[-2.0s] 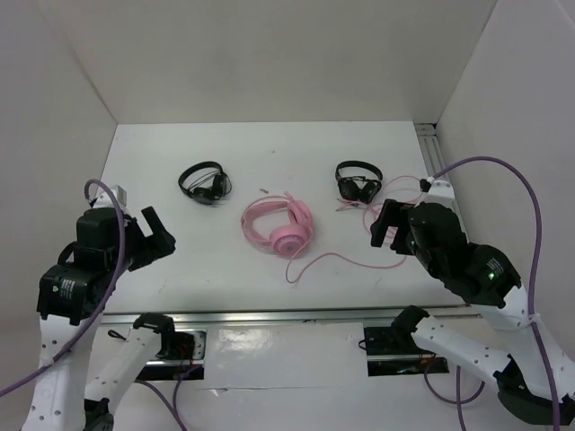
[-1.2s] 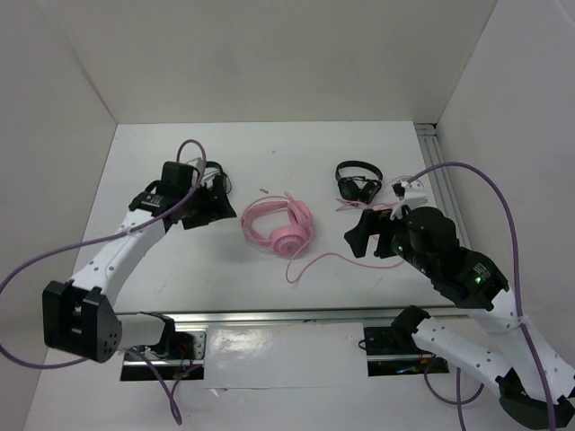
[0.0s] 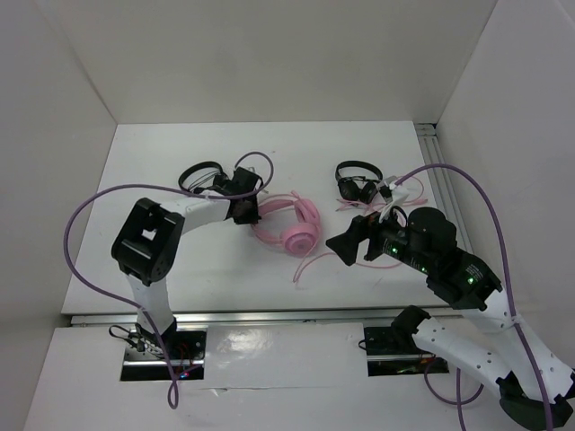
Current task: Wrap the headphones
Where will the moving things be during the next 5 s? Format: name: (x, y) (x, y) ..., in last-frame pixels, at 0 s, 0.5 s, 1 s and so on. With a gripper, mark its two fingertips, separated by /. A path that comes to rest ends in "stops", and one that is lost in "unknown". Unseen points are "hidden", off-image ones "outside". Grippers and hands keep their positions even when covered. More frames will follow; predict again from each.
pink headphones with cable: (287, 224) (260, 223) (218, 186) (213, 178) (209, 178) (217, 194) (259, 245) (286, 269) (278, 265) (262, 259) (250, 209)
robot's left gripper: (255, 222)/(255, 222) (215, 221)/(216, 221) (162, 190)/(163, 190) (158, 184)/(159, 183) (152, 183)/(153, 183) (158, 192)/(158, 192) (225, 219)/(225, 219) (257, 237)/(257, 238) (244, 230)/(244, 230) (226, 220)/(226, 220) (190, 182)/(190, 182)
robot's right gripper: (326, 240)/(351, 228) (315, 248)/(334, 229) (281, 240)/(294, 219) (268, 244)/(272, 235) (273, 249)/(273, 249) (284, 238)/(284, 238) (314, 223)/(314, 223) (320, 219)/(320, 219) (295, 223)/(298, 219) (267, 233)/(275, 221) (258, 243)/(264, 235)

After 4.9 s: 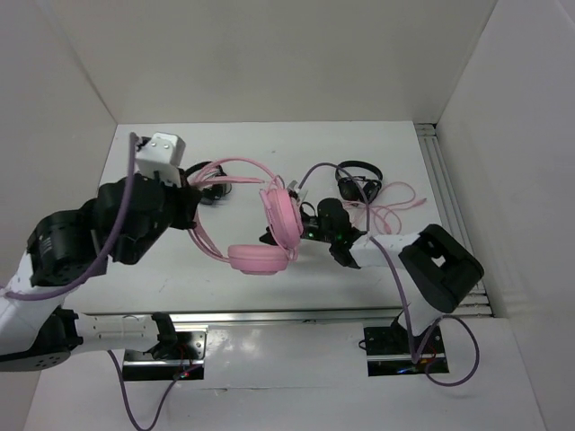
pink headphones with cable: (249, 218) (256, 150) (247, 154) (254, 217) (271, 264) (273, 260) (265, 209) (251, 150) (241, 159) (249, 203) (270, 238)
robot's left gripper: (199, 191)/(200, 191) (194, 144)/(195, 144) (200, 158)/(201, 158) (202, 209)/(202, 209) (238, 245)/(239, 245) (235, 234)/(235, 234) (216, 181)/(216, 181) (193, 149)/(193, 149) (180, 154)/(180, 154) (212, 203)/(213, 203) (224, 214)/(224, 214)
robot's right gripper: (259, 238)/(265, 229) (252, 262)/(252, 262) (235, 282)/(235, 282) (268, 238)/(268, 238) (313, 213)/(313, 213) (318, 183)/(319, 182) (265, 216)/(267, 214) (250, 247)/(252, 245) (240, 282)/(240, 282) (272, 232)/(272, 232) (301, 196)/(302, 195)

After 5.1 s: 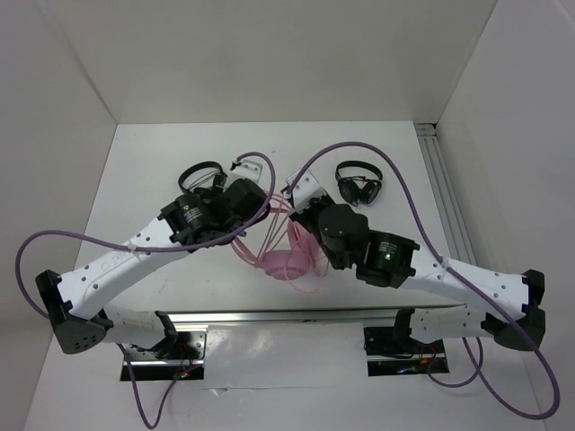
pink headphones with cable: (277, 240) (278, 252) (271, 253) (273, 232) (268, 222) (261, 210) (251, 193) (249, 164) (227, 148) (221, 166) (244, 232)
robot's left gripper: (233, 218)/(233, 218) (239, 225)/(239, 225) (231, 221)/(231, 221) (231, 195)/(232, 196) (222, 192)/(222, 192) (214, 187)/(215, 188) (198, 176)/(198, 176) (197, 158)/(197, 158) (172, 153)/(172, 153) (170, 167)/(170, 167) (200, 213)/(201, 213)
robot's right gripper: (306, 189)/(307, 188) (318, 164)/(321, 163) (279, 187)/(281, 186) (249, 191)/(255, 188) (237, 203)/(243, 200) (223, 226)/(230, 219) (219, 243)/(220, 241) (223, 260)/(224, 258) (237, 280)/(237, 280) (240, 292)/(240, 292) (278, 202)/(278, 202)

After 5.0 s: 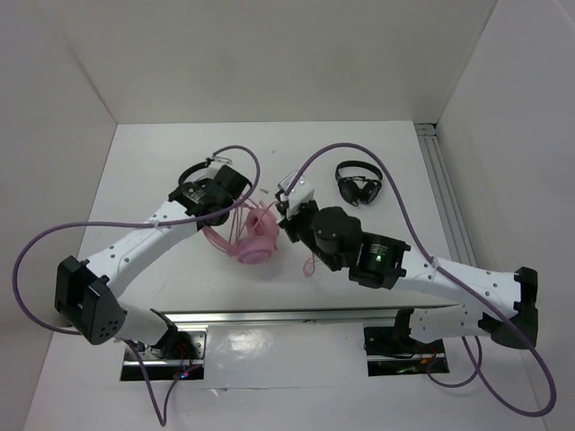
pink headphones with cable: (244, 233) (262, 233) (260, 214) (259, 180) (239, 167) (229, 152) (245, 161) (246, 223) (265, 278) (262, 279) (259, 269)
robot's left gripper: (201, 213)/(201, 213) (235, 213)/(235, 213) (216, 180)/(216, 180) (206, 162)/(207, 162) (183, 158)/(184, 158) (171, 153)/(171, 153) (194, 154)/(195, 154) (209, 210)/(209, 210) (236, 242)/(237, 242) (237, 241)/(238, 241) (234, 226)/(234, 226)
robot's right gripper: (278, 202)/(278, 202) (309, 167)/(309, 167) (267, 204)/(272, 198) (245, 233)/(250, 226) (244, 237)/(247, 232) (247, 257)/(247, 257) (235, 300)/(235, 300) (266, 258)/(266, 258) (295, 240)/(295, 239) (303, 231)/(305, 229) (297, 232)/(307, 224)

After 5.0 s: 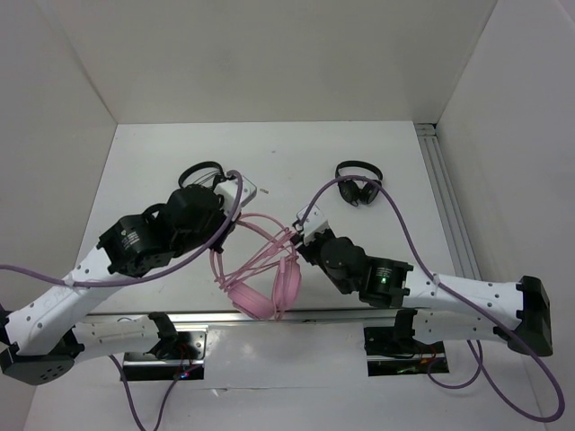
pink headphones with cable: (259, 268) (253, 240) (257, 240) (254, 239) (251, 241) (260, 233) (272, 215) (286, 206) (287, 191) (285, 185) (283, 186)
robot's left gripper: (233, 226)/(234, 226) (220, 208)/(220, 208) (223, 208)/(224, 208) (221, 226)/(222, 226) (212, 243)/(212, 243) (223, 234)/(223, 234) (240, 206)/(241, 206) (252, 203)/(253, 202) (254, 187)/(254, 187) (242, 176)/(266, 175) (224, 150)/(252, 147)
robot's right gripper: (296, 233)/(307, 224) (299, 236)/(326, 221) (315, 224)/(346, 216) (326, 218)/(357, 214) (314, 227)/(345, 220) (307, 232)/(337, 224) (306, 234)/(335, 226) (310, 232)/(340, 225) (312, 234)/(342, 226) (305, 241)/(335, 231) (305, 211)/(340, 203)

